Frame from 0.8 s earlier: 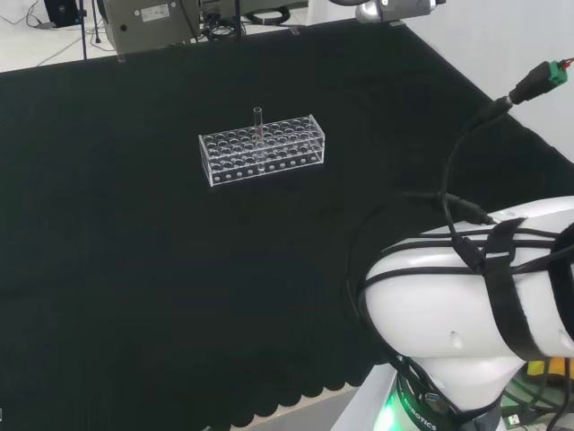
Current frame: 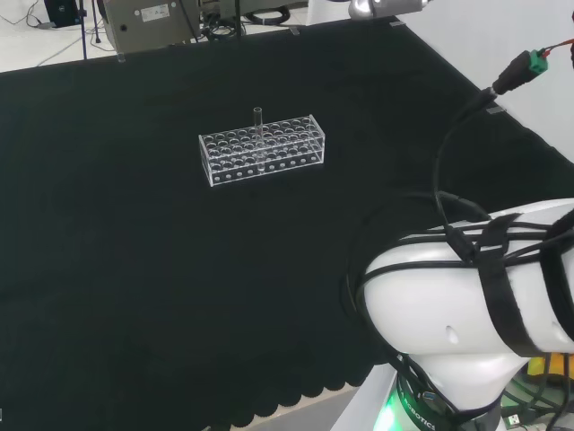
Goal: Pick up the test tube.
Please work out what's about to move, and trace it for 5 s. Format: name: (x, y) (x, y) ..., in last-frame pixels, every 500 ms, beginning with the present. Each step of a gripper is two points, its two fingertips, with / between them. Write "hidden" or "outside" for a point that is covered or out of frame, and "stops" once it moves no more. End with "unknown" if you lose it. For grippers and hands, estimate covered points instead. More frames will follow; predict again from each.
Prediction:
robot gripper: outside outside outside (245, 20)/(262, 23) (242, 40)/(260, 43) (241, 61)/(260, 63) (244, 80)/(263, 81) (246, 91)/(265, 92) (247, 103)/(266, 103) (249, 115)/(267, 114) (249, 126)/(267, 124)

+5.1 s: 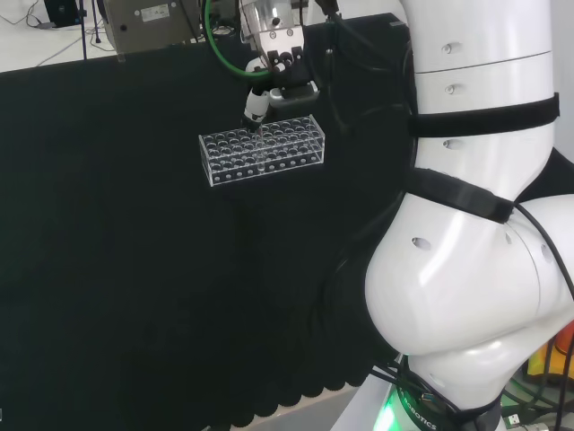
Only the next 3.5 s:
clear glass test tube: (259, 140) (260, 141) (259, 139) (257, 136) (259, 132) (258, 122) (255, 111) (253, 100)
robot gripper: (249, 128)/(267, 126) (254, 128)/(264, 125) (252, 124)/(261, 121) (250, 120)/(259, 117) (254, 117)/(263, 114) (253, 106)/(262, 103) (251, 93)/(260, 91) (250, 80)/(259, 79)

